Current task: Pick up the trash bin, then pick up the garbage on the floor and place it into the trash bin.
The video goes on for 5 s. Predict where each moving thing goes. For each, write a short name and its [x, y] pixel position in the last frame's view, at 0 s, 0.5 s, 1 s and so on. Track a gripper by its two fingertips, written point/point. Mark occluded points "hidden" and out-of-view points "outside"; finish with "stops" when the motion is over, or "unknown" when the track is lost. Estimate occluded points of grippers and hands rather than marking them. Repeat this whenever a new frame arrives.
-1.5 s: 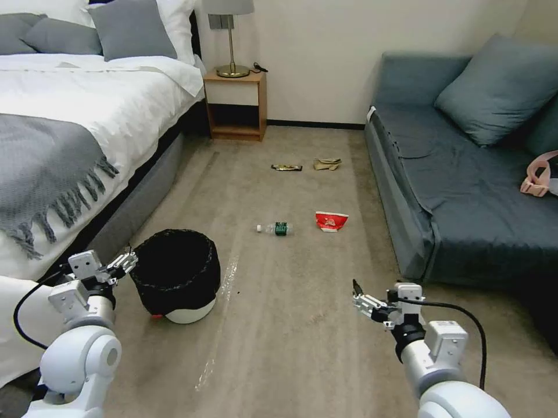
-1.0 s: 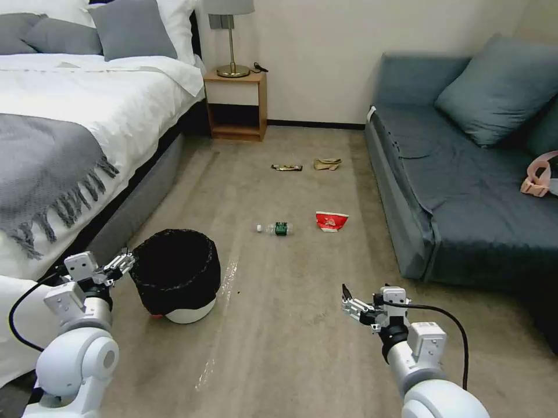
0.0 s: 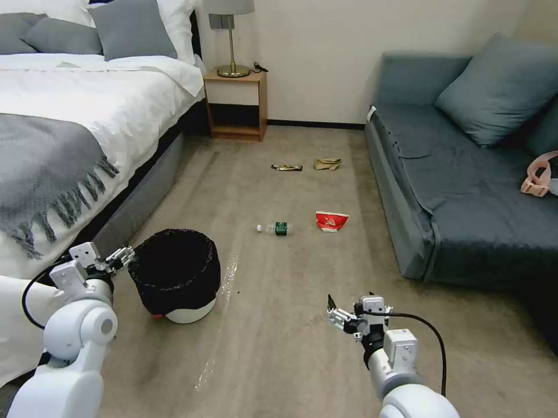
trash bin with black liner: [175, 275] [174, 276] [172, 276] [175, 275] [175, 275] [175, 275] [175, 275] [177, 274] [172, 274] [162, 273] [153, 271]
robot's left gripper: [87, 260]/[127, 244] [117, 263]/[150, 249] [125, 275]/[158, 261] [102, 270]/[139, 256] [115, 275]/[149, 261] [119, 281]/[152, 267] [133, 279]/[148, 272] [140, 276]/[142, 275] [131, 274]/[133, 273] [111, 271]/[113, 270] [101, 266]/[103, 266]
robot's right gripper: [372, 296]/[330, 298] [366, 304]/[325, 309] [378, 302]/[336, 306] [363, 303]/[322, 309] [366, 310]/[324, 316] [368, 311]/[326, 317] [364, 310]/[322, 317] [362, 312]/[321, 319] [362, 315]/[320, 322] [359, 313]/[317, 319] [358, 307]/[316, 309]

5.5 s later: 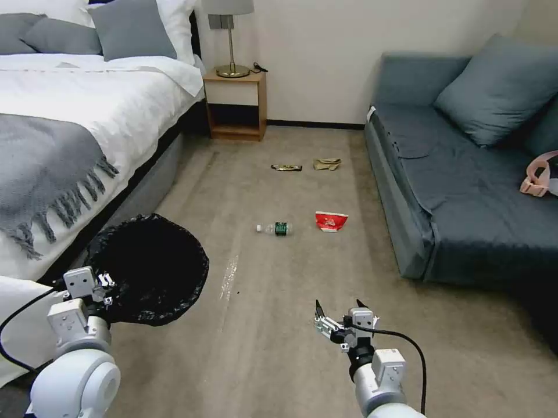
trash bin with black liner: [148, 270] [146, 273] [145, 279] [145, 279] [146, 280] [149, 283] [151, 285] [151, 287] stops
clear plastic bottle with green label: [276, 229] [276, 229] [276, 232] [276, 237] [276, 243] [276, 252] [276, 262] [276, 274] [275, 288] [275, 303] [275, 320]
red and white snack bag: [331, 221] [331, 221] [332, 225] [333, 229] [335, 235] [336, 243] [339, 253] [341, 265] [343, 278] [346, 291] [349, 308]
robot's left gripper: [98, 267]/[99, 267] [97, 271]/[99, 270] [98, 277]/[100, 277] [99, 277]/[101, 277] [100, 279]/[102, 278] [104, 281]/[106, 281] [107, 284]/[109, 283] [107, 285]/[109, 284] [111, 287]/[113, 287] stops
robot's right gripper: [359, 304]/[318, 304] [357, 304]/[316, 306] [357, 306]/[317, 307] [357, 307]/[317, 308] [356, 309]/[316, 310] [355, 311]/[315, 312] [353, 312]/[314, 314] [349, 314]/[311, 316] stops

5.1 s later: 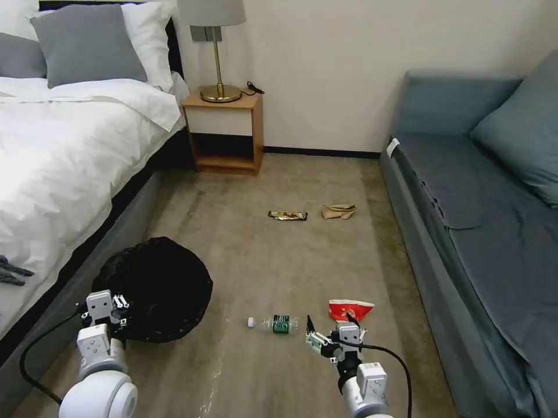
trash bin with black liner: [153, 290] [153, 291] [154, 292] [154, 293] [156, 293] [171, 291] [172, 293] [168, 296] stops
clear plastic bottle with green label: [275, 324] [275, 345] [276, 353] stops
red and white snack bag: [350, 311] [354, 331] [357, 339] stops
robot's left gripper: [110, 287]/[112, 287] [111, 288]/[113, 288] [112, 289]/[114, 288] [111, 292]/[112, 292] [112, 293]/[114, 292] [132, 284]/[134, 283] [133, 293]/[135, 292] [129, 293]/[131, 292] [127, 291]/[129, 291] stops
robot's right gripper: [348, 317]/[309, 319] [347, 317]/[308, 320] [346, 319]/[307, 322] [345, 315]/[306, 320] [343, 298]/[306, 307] [343, 302]/[313, 320] [309, 304]/[289, 332] [293, 322]/[277, 354] [290, 337]/[276, 369] [289, 336]/[276, 366] [285, 345]/[279, 359]

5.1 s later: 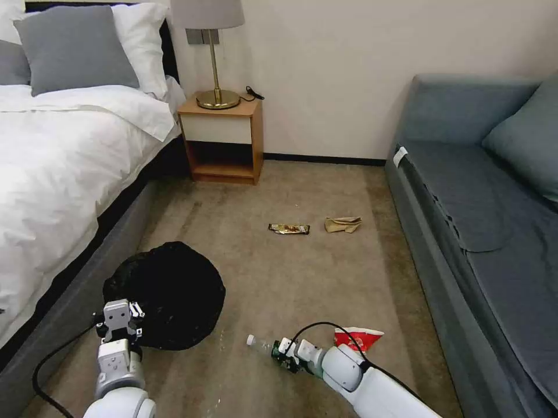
trash bin with black liner: [166, 296] [166, 298] [168, 301] [171, 298] [175, 298] [178, 299] [182, 298] [186, 297] [187, 297] [184, 296] [180, 296]
clear plastic bottle with green label: [274, 350] [281, 330] [294, 292] [277, 268] [237, 271] [206, 286] [197, 295] [188, 305] [181, 310] [178, 309] [176, 307]
robot's left gripper: [124, 292]/[126, 292] [125, 293]/[127, 293] [128, 297]/[130, 296] [133, 296]/[135, 295] [138, 295]/[140, 294] [142, 296]/[143, 296] [150, 294]/[151, 294] [149, 295]/[150, 294] [152, 292]/[153, 292] [146, 292]/[148, 292] [139, 293]/[141, 293]
robot's right gripper: [284, 347]/[279, 357] [290, 329]/[288, 333] [302, 292]/[299, 295] [285, 262]/[282, 264] [240, 277]/[236, 282] [208, 293]/[205, 298] [226, 292]/[217, 303] [232, 288]/[211, 316] [258, 261]/[235, 287] [317, 267]/[296, 288] [346, 284]/[324, 304]

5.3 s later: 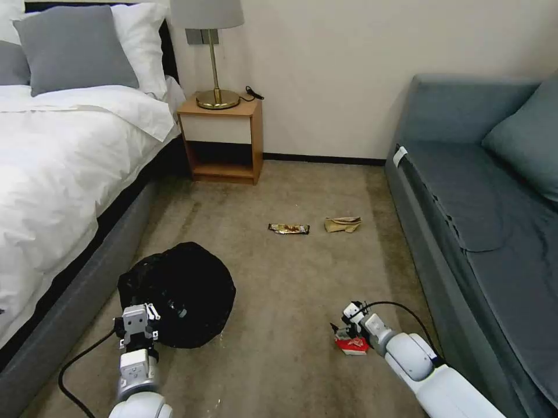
trash bin with black liner: [178, 295] [181, 297] [180, 301] [179, 304] [178, 302] [178, 301] [178, 304] [177, 306] [177, 304] [184, 298] [189, 294]
red and white snack bag: [357, 341] [359, 348] [358, 353] [355, 373] [355, 373] [355, 372] [357, 368] [356, 361] [342, 339] [323, 300] [297, 257]
robot's left gripper: [139, 292]/[141, 291] [142, 292]/[144, 292] [141, 297]/[143, 297] [139, 301]/[141, 301] [138, 297]/[140, 296] [140, 299]/[142, 299] [139, 302]/[141, 302] [137, 304]/[139, 304] [139, 302]/[141, 302] [149, 299]/[151, 298] [157, 294]/[158, 294]
robot's right gripper: [353, 302]/[332, 323] [369, 316]/[349, 337] [359, 326]/[338, 349] [361, 333]/[341, 357] [363, 338]/[344, 363] [367, 345]/[349, 370] [363, 351]/[353, 365] [357, 356]/[356, 357] [344, 332]/[344, 332] [324, 296]/[324, 296] [307, 265]/[307, 265]

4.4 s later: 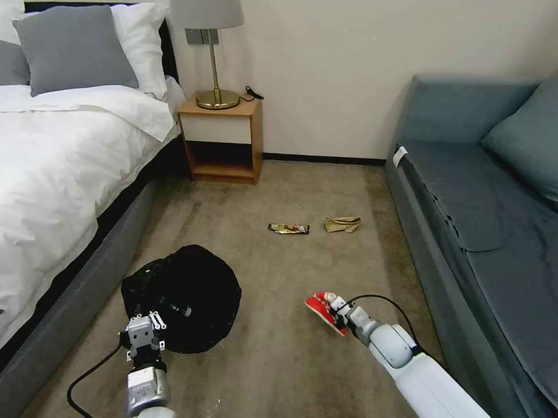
trash bin with black liner: [182, 300] [188, 295] [193, 292] [200, 289] [208, 287] stops
clear plastic bottle with green label: [179, 306] [182, 302] [186, 299] hidden hidden hidden [200, 299] hidden hidden hidden hidden
red and white snack bag: [330, 312] [304, 268] [279, 228] [247, 245] [216, 263] [202, 277] [218, 282] [214, 290] [211, 293] stops
robot's left gripper: [145, 298]/[147, 298] [154, 296]/[155, 296] [161, 286]/[162, 286] [174, 280]/[175, 280] [179, 280]/[180, 279] [180, 281]/[182, 281] [172, 287]/[173, 287] stops
robot's right gripper: [329, 302]/[329, 302] [313, 275]/[313, 275] [279, 219]/[278, 219] [214, 243]/[214, 243] [198, 270]/[198, 270] [210, 271]/[210, 271] [225, 278]/[225, 278] [236, 280]/[231, 286] [262, 267]/[241, 285] [314, 248]/[285, 264] [358, 248]/[326, 256]

